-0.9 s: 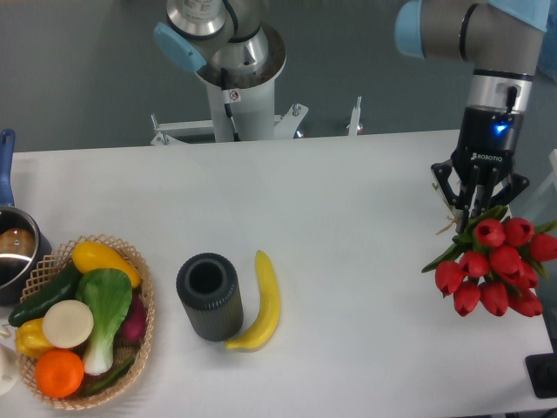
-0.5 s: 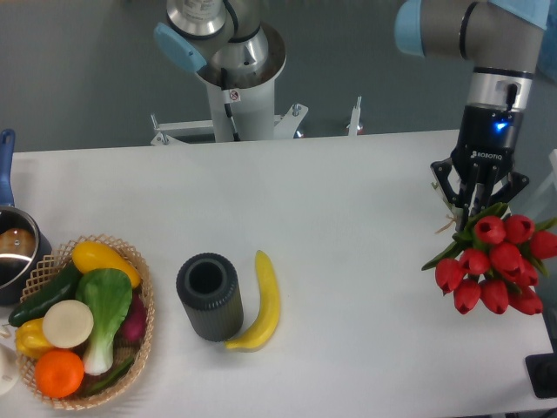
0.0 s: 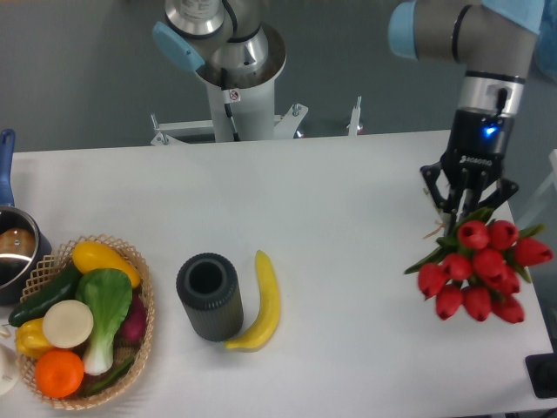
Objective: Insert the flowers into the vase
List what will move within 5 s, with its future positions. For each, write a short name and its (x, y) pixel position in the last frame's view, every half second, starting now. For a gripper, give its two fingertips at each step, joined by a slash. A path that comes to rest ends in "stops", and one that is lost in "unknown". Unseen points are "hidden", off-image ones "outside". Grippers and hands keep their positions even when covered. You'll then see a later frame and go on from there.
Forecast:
red tulip bouquet: (476, 261) (377, 273) (280, 250) (183, 199) (187, 189) (190, 180) (191, 190) (191, 210) (194, 226) (200, 239) (208, 244)
gripper: (461, 234)/(454, 233) (389, 266)/(383, 264) (279, 270)/(274, 266) (210, 249)/(206, 243) (188, 220)/(184, 215) (193, 221)/(189, 216) (197, 241)/(194, 236) (193, 256)/(190, 251) (193, 263)/(189, 257) (201, 275)/(197, 269) (206, 280)/(200, 271)

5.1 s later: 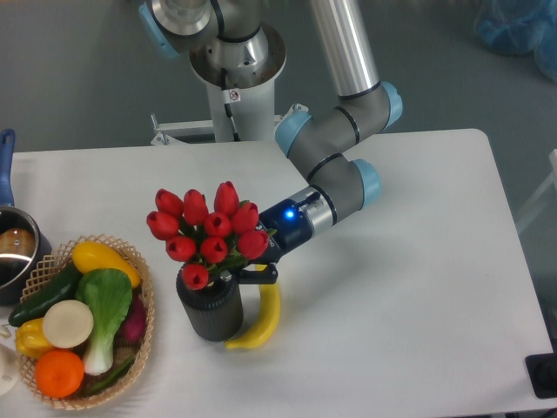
red tulip bouquet: (209, 244) (226, 243) (229, 239) (225, 229) (231, 231) (230, 248) (213, 285) (202, 278) (206, 267) stops
dark ribbed vase: (211, 297) (211, 297) (211, 297) (211, 297) (211, 297) (213, 297) (219, 296) stops
gripper: (208, 281)/(200, 270) (212, 284)/(200, 267) (215, 286)/(199, 263) (221, 291)/(197, 255) (224, 296)/(199, 260) (234, 301)/(206, 262) (244, 306)/(214, 267) (235, 303)/(206, 264) (244, 285)/(210, 244) (264, 269)/(226, 232) (398, 236)/(347, 215)

